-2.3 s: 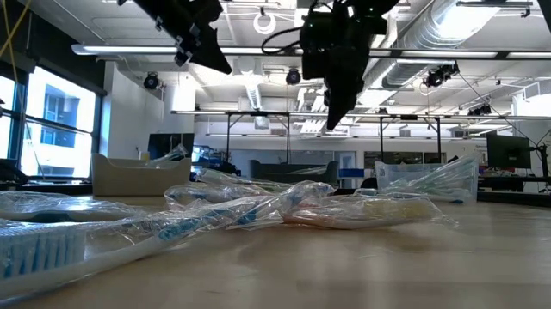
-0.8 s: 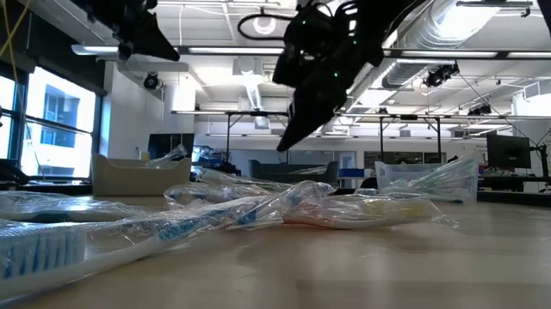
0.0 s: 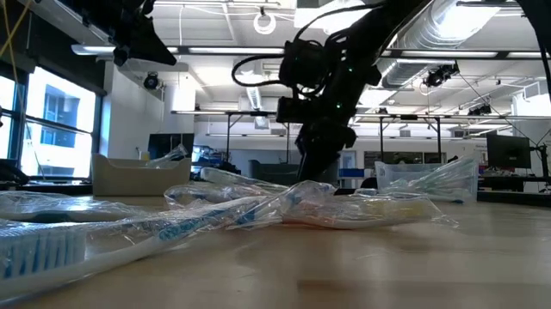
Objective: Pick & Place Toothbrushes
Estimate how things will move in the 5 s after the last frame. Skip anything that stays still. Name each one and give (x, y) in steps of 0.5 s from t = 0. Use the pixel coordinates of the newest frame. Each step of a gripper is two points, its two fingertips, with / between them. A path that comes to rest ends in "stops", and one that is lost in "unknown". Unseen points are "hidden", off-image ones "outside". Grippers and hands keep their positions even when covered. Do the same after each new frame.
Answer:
wrapped green toothbrush: (258, 184) (263, 187) (266, 187) (271, 181) (275, 165) (274, 159) (274, 163) (276, 173) (276, 190) stops
wrapped orange toothbrush: (269, 194) (269, 194) (270, 194) (273, 191) (273, 181) (274, 174) (275, 173) (276, 180) (275, 195) stops
robot's right gripper: (301, 190)/(300, 190) (304, 196)/(303, 195) (310, 197)/(308, 196) (314, 198)/(313, 197) (308, 171)/(308, 171) (306, 156)/(305, 156) (305, 156)/(305, 156) (307, 174)/(306, 174) (309, 176)/(307, 173) (304, 173)/(301, 172) (306, 187)/(304, 185)

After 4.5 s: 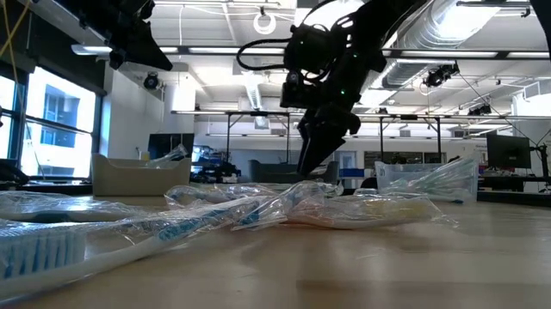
wrapped green toothbrush: (276, 190) (276, 190) (276, 190) (276, 190) (283, 181) (293, 167) (306, 137) (322, 85) (364, 85) (416, 115) (432, 123)
robot's right gripper: (304, 173)/(301, 172) (306, 187)/(304, 185) (307, 187)/(306, 186) (306, 186)/(305, 185) (306, 195)/(305, 193) (311, 192)/(310, 191) (315, 116)/(314, 116) (332, 63)/(333, 64) (393, 99)/(393, 99) (437, 110)/(438, 110) (451, 116)/(452, 115)

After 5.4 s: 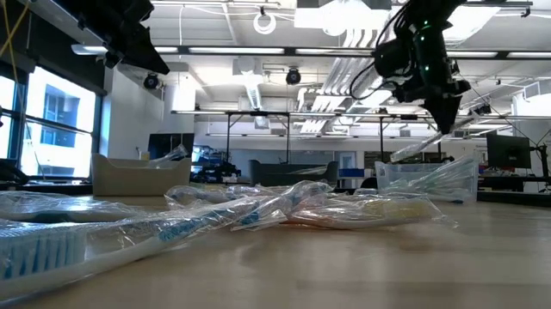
wrapped green toothbrush: (433, 139) (433, 157) (433, 168) stops
robot's left gripper: (169, 72)/(169, 72) (169, 72)/(169, 72) (169, 72)/(169, 72) (168, 72)/(168, 72) (169, 72)/(169, 72) (169, 72)/(169, 72) (170, 71)/(170, 71) (170, 72)/(170, 72) (179, 92)/(179, 92) (196, 78)/(196, 78) (196, 105)/(196, 105)
robot's right gripper: (450, 132)/(451, 132) (449, 150)/(451, 148) (451, 150)/(455, 145) (457, 148)/(461, 144) (429, 133)/(432, 132) (338, 72)/(338, 72) (319, 68)/(319, 68) (308, 67)/(308, 67) (307, 64)/(307, 64) (315, 63)/(315, 63) (315, 62)/(315, 62)

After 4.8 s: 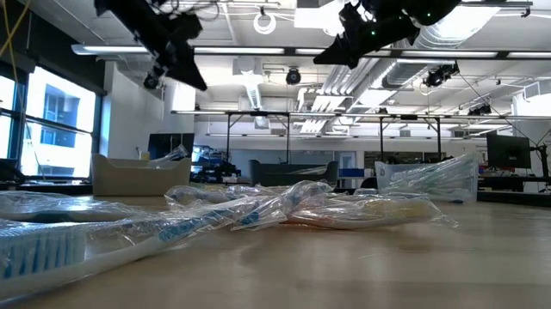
wrapped blue toothbrush: (220, 195) (220, 195) (220, 195) (220, 195) (220, 195) (220, 195) (219, 195) (214, 195) (209, 195) stops
robot's left gripper: (205, 89)/(205, 89) (184, 113)/(184, 113) (191, 112)/(191, 112) (200, 122)/(200, 122) (205, 136)/(205, 136) (196, 149)/(189, 149) (193, 173)/(184, 173) (196, 186)/(187, 186) (199, 190)/(190, 190) (210, 173)/(202, 174) (192, 172)/(184, 171)
robot's right gripper: (314, 61)/(314, 61) (316, 66)/(316, 66) (317, 68)/(317, 68) (317, 68)/(317, 68) (318, 70)/(318, 70) (319, 73)/(320, 74) (320, 74)/(320, 74) (320, 74)/(320, 74) (320, 74)/(320, 74) stops

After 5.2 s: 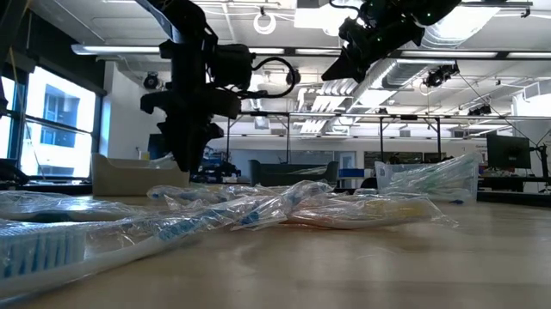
wrapped blue toothbrush: (206, 195) (207, 195) (214, 195) (214, 195) (215, 195) (214, 195) (212, 196) (211, 196) (208, 197) (202, 196) (186, 193)
robot's left gripper: (192, 171)/(184, 169) (168, 184)/(157, 182) (179, 183)/(169, 182) (196, 175)/(186, 175) (202, 176)/(193, 176) (200, 186)/(190, 186) (197, 186)/(187, 186) (190, 193)/(179, 193) (187, 200)/(176, 200) (184, 200)/(177, 200) (178, 200)/(175, 200)

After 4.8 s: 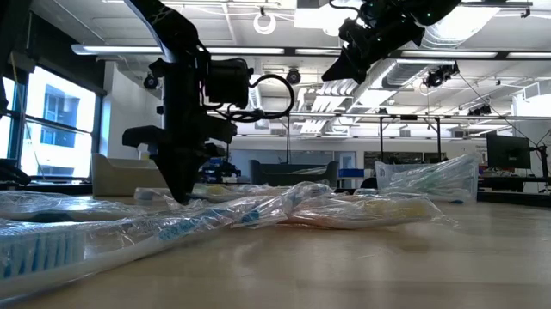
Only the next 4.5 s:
wrapped blue toothbrush: (195, 195) (172, 190) (156, 166) (153, 130) (161, 129) (157, 141) (152, 155) (151, 164) stops
robot's left gripper: (182, 200)/(179, 200) (154, 198)/(151, 198) (147, 167)/(145, 167) (152, 132)/(152, 132) (159, 132)/(159, 132) (146, 155)/(146, 156) (144, 161)/(144, 161) (142, 158)/(143, 162) (157, 131)/(161, 134) (204, 107)/(207, 104)

